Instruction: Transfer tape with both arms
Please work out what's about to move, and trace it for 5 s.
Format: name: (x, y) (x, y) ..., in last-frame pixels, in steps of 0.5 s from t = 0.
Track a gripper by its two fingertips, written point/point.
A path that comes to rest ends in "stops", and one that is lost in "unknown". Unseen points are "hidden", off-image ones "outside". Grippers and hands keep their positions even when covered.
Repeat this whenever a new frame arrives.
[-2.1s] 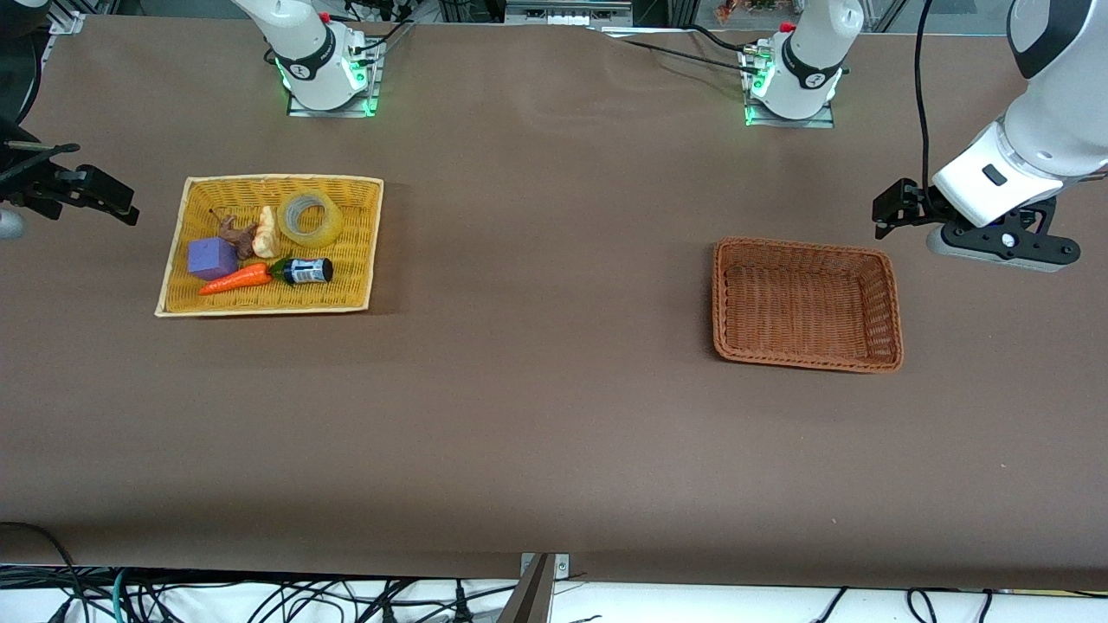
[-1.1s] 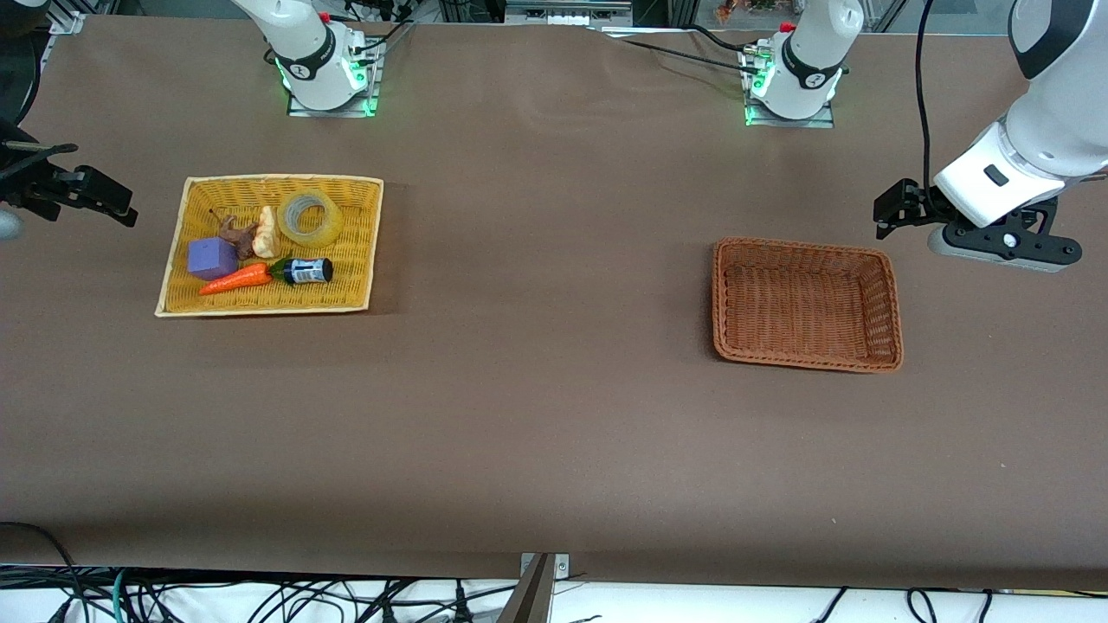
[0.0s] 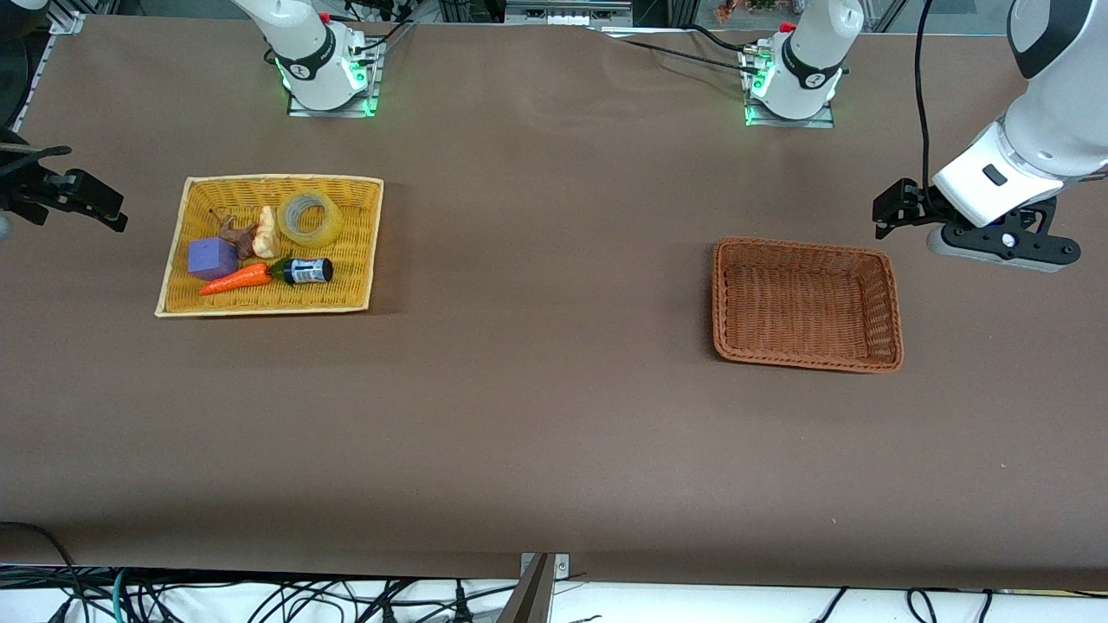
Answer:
yellow tape roll: (310, 218) (310, 218) (310, 218) (310, 218) (310, 218) (310, 218) (310, 218) (310, 218) (310, 218) (314, 223) (349, 229)
robot's right gripper: (47, 219)/(120, 225) (44, 219)/(118, 226) (45, 220)/(119, 226) (48, 220)/(121, 227) (145, 254)/(205, 261) (273, 247)/(319, 256) (292, 231)/(335, 239) (308, 225)/(350, 232) (322, 227)/(362, 233) (335, 233)/(353, 235) (319, 230)/(330, 231)

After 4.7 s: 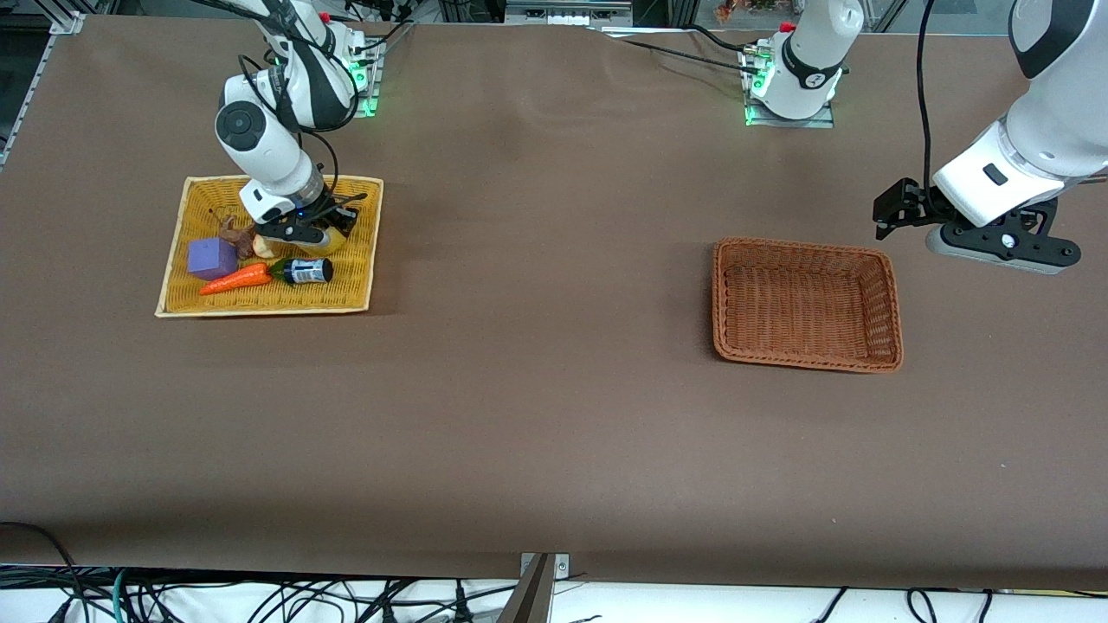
yellow tape roll: (317, 227) (378, 231) (431, 235) hidden hidden (547, 268) stops
robot's left gripper: (881, 233)/(951, 246) (877, 231)/(947, 245) (878, 231)/(949, 245) (879, 231)/(949, 245) (879, 231)/(949, 245) (873, 232)/(943, 246) (873, 232)/(942, 247) (870, 232)/(940, 247) (822, 226)/(885, 246) (674, 262)/(729, 274) (571, 269)/(619, 278)
robot's right gripper: (336, 233)/(346, 234) (322, 227)/(334, 229) (466, 239)/(477, 241) (564, 262)/(575, 265) (565, 279)/(575, 282) (558, 281)/(579, 288) (547, 265)/(594, 279) (417, 322)/(474, 327) (218, 341)/(284, 339) (43, 279)/(115, 284) (20, 212)/(88, 219)

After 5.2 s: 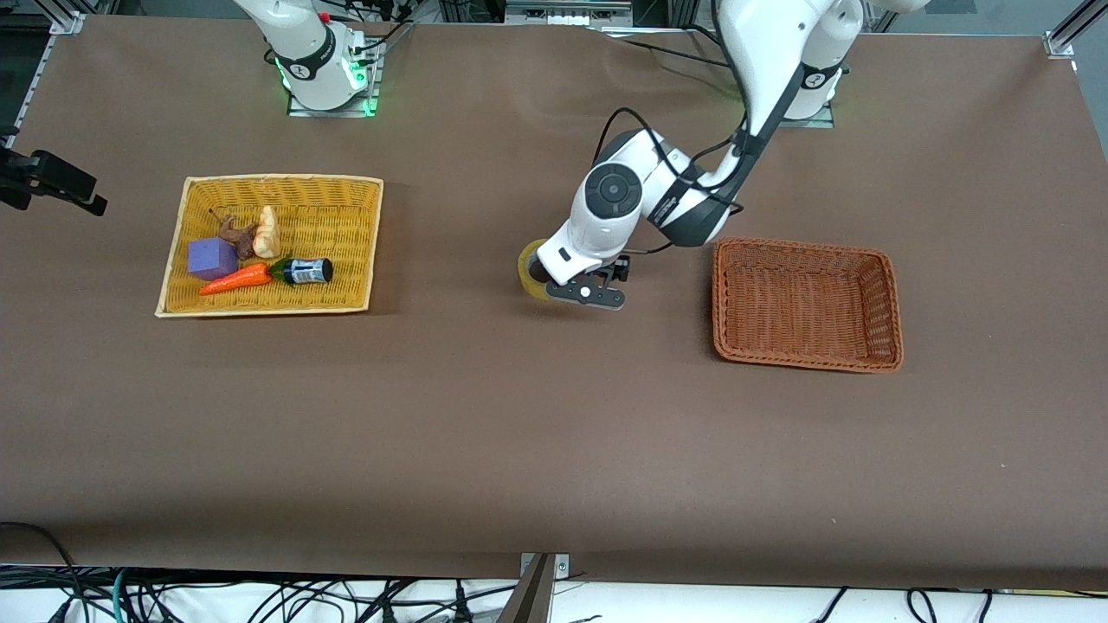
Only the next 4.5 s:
yellow tape roll: (547, 268) (547, 268) (547, 268) (577, 278) (661, 287) (762, 292) (777, 289) stops
robot's left gripper: (557, 270)/(603, 278) (550, 275)/(593, 283) (555, 276)/(581, 281) (573, 281)/(583, 283) (687, 291)/(699, 293) (782, 297)/(793, 299) (794, 295)/(804, 298) (778, 296)/(808, 310) (819, 256)/(878, 282) (883, 237)/(955, 245)
robot's right gripper: (30, 204)/(101, 209) (49, 218)/(116, 224) stops

